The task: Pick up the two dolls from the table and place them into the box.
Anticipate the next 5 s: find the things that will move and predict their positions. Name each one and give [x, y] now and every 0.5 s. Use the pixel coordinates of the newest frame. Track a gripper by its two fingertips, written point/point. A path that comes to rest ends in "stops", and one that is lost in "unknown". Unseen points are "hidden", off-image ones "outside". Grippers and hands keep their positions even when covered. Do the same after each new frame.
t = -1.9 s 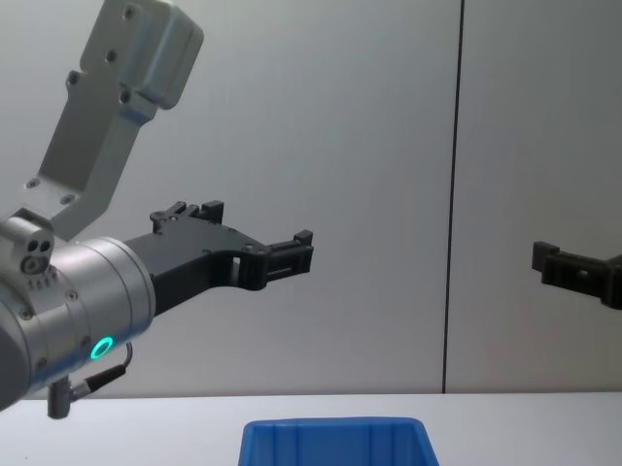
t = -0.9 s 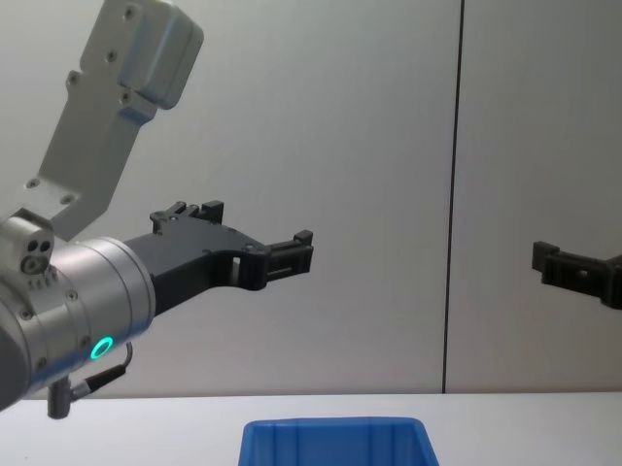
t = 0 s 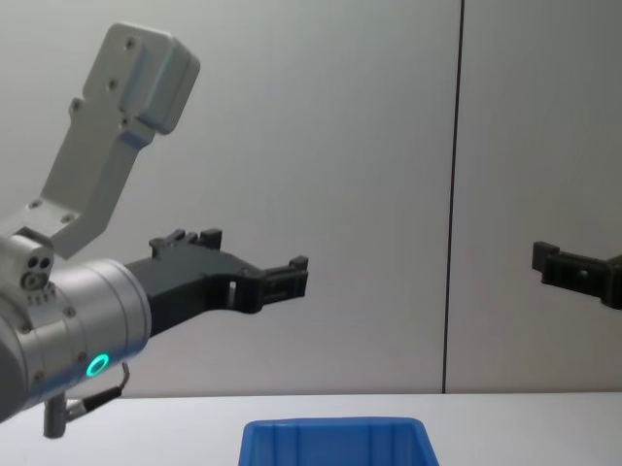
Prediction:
blue round toy: hidden hidden hidden hidden hidden hidden hidden hidden hidden [146, 449] [205, 371]
robot's left gripper: [215, 240]/[296, 268] [196, 296]/[272, 320] [170, 351]/[243, 371] [150, 402]/[218, 421] [133, 447]/outside outside outside outside outside [134, 458]/[150, 464] [187, 349]/[198, 354]

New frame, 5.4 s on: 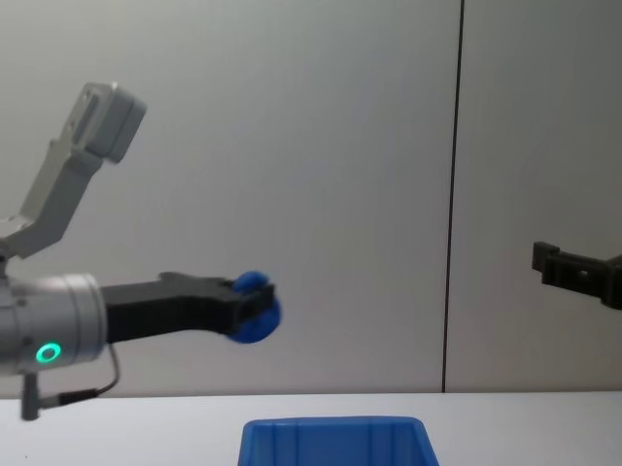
blue round toy: [253, 309] [340, 427] hidden hidden hidden hidden hidden hidden hidden hidden hidden
robot's left gripper: [254, 292]/[263, 296] [338, 275]/[361, 284] [349, 278]/[397, 297] [296, 272]/[355, 294] [231, 262]/[295, 285] [158, 250]/[228, 274] [115, 241]/[189, 266] [103, 238]/[178, 263] [98, 236]/[174, 262] stops
robot's right gripper: [545, 260]/outside [545, 260]/outside [545, 260]/outside [545, 260]/outside [545, 260]/outside [547, 273]/outside [536, 333]/[618, 313] [517, 416]/[593, 392] outside/[578, 450] outside outside

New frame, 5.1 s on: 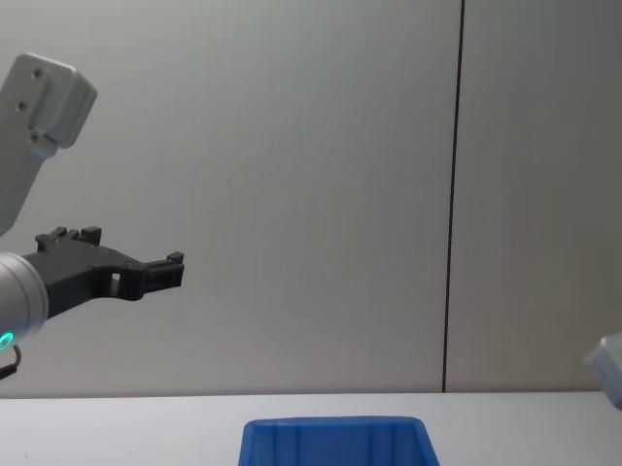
robot's right gripper: outside outside [504, 464]/[534, 452] [441, 378]/[470, 366] [355, 362]/[409, 338] [377, 374]/[448, 344] [463, 396]/[540, 368] [579, 454]/outside outside outside outside

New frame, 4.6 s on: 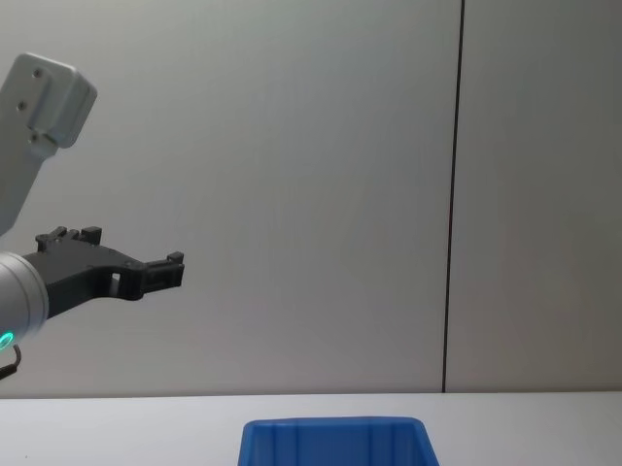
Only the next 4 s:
pink toy pig: hidden hidden hidden hidden [570, 448] [510, 400] [461, 365] hidden hidden
robot's right gripper: outside outside outside outside [563, 464]/outside [495, 386]/[523, 386] [395, 338]/[432, 337] [318, 326]/[384, 320] [349, 295]/[420, 287]

